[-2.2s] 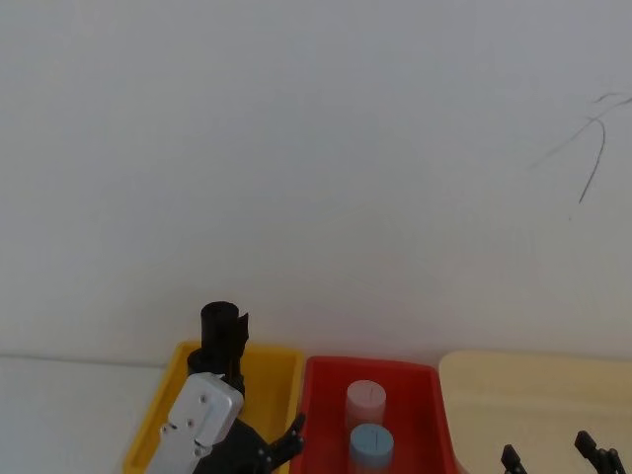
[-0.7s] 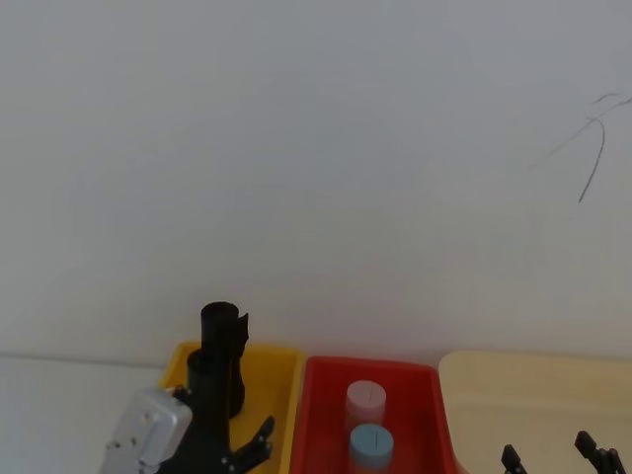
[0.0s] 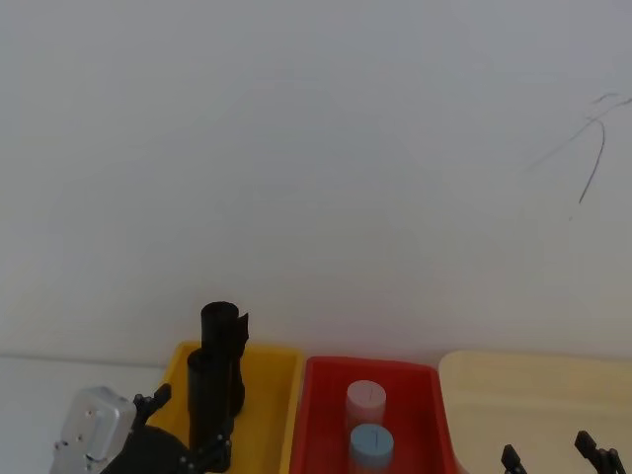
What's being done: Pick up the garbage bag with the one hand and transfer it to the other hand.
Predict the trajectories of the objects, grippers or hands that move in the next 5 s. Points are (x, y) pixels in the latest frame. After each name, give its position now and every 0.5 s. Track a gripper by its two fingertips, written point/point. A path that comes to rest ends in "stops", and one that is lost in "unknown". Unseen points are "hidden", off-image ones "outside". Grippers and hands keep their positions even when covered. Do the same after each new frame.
black garbage bag roll: (209, 410) (209, 410) (209, 410) (209, 410) (209, 410) (210, 411) (222, 387) (251, 351) (301, 328) (352, 328) (383, 337)
left gripper: (166, 388)/(229, 424) (163, 377)/(220, 423) (164, 365)/(221, 399) (174, 355)/(228, 387) (191, 354)/(231, 383) (198, 359)/(226, 383) (213, 338)/(236, 360) (243, 301)/(266, 328) (292, 275)/(315, 307) (343, 271)/(366, 305) (375, 278)/(397, 312)
right gripper: (508, 449)/(582, 435) (508, 449)/(582, 435) (508, 449)/(582, 435) (508, 449)/(582, 435) (508, 449)/(582, 435) (508, 449)/(582, 435) (508, 449)/(582, 435) (507, 449)/(581, 435) (495, 452)/(569, 433) (464, 459)/(535, 430) (440, 453)/(509, 421)

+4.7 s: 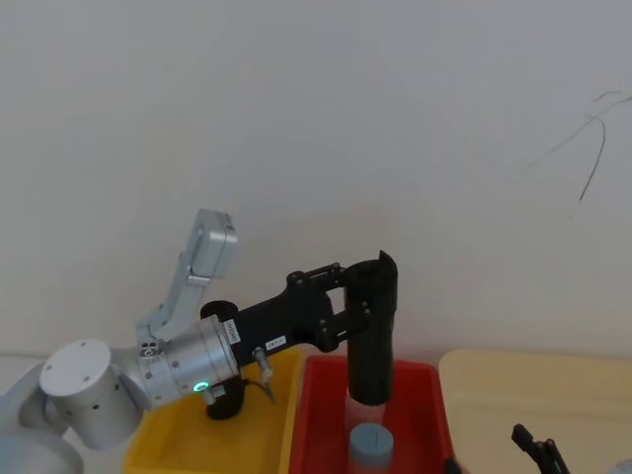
black garbage bag roll: (370, 331) (391, 342) (400, 347) (408, 352) (410, 353) (407, 351) (405, 350) (410, 347) (418, 344) (437, 334) (475, 318)
left gripper: (362, 273)/(384, 306) (384, 281)/(405, 316) (392, 285)/(413, 319) (400, 289)/(421, 322) (403, 289)/(423, 323) (400, 286)/(420, 321) (397, 285)/(417, 318) (397, 284)/(416, 317) (397, 282)/(417, 318) (398, 275)/(424, 324) (389, 273)/(419, 322)
right gripper: (449, 462)/(518, 430) (434, 447)/(503, 415) (424, 447)/(489, 409) (414, 446)/(476, 404) (408, 441)/(468, 399) (386, 432)/(447, 396) (376, 404)/(435, 374) (381, 385)/(433, 358) (396, 381)/(435, 360) (413, 371)/(450, 351) (448, 349)/(487, 334)

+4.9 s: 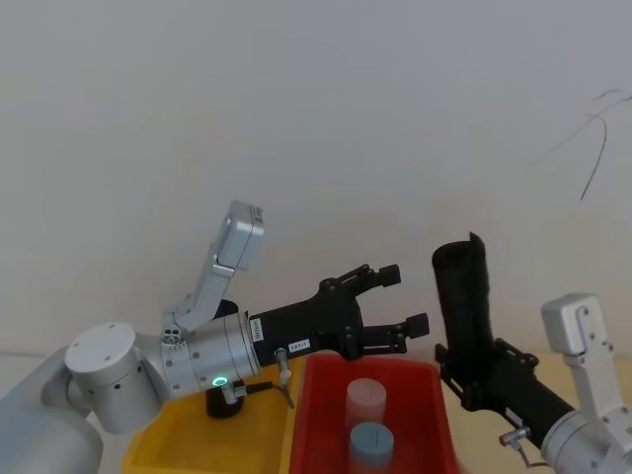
black garbage bag roll: (467, 317) (505, 323) (537, 348) (545, 387) (552, 426) (556, 435) stops
left gripper: (394, 274)/(424, 323) (368, 270)/(401, 319) (299, 273)/(339, 319) (271, 280)/(313, 325) (244, 288)/(288, 331) (235, 291)/(280, 333) stops
right gripper: (440, 349)/(479, 333) (480, 353)/(518, 340) (518, 376)/(558, 367) (505, 386)/(557, 375) (491, 396)/(556, 384) (455, 416)/(518, 397) (399, 448)/(460, 419) (360, 467)/(418, 434) (343, 468)/(399, 436) (339, 460)/(395, 430) (339, 451)/(396, 424)

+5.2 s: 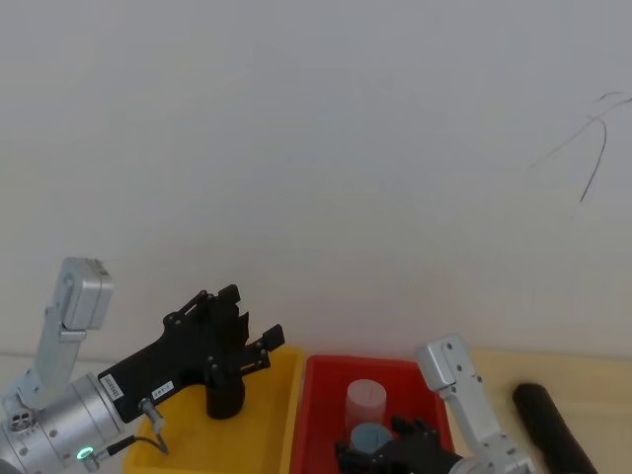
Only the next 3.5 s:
toothpick jar with blue lid: (370, 459) (370, 459) (370, 458) (374, 445) (400, 393) (448, 361) (474, 369) (481, 399)
right gripper: (340, 448)/(396, 423) (343, 448)/(399, 426) (348, 456)/(390, 434) (353, 438)/(394, 420) (379, 380)/(420, 366) (426, 346)/(467, 336) (467, 345)/(517, 339) (501, 362)/(564, 358)

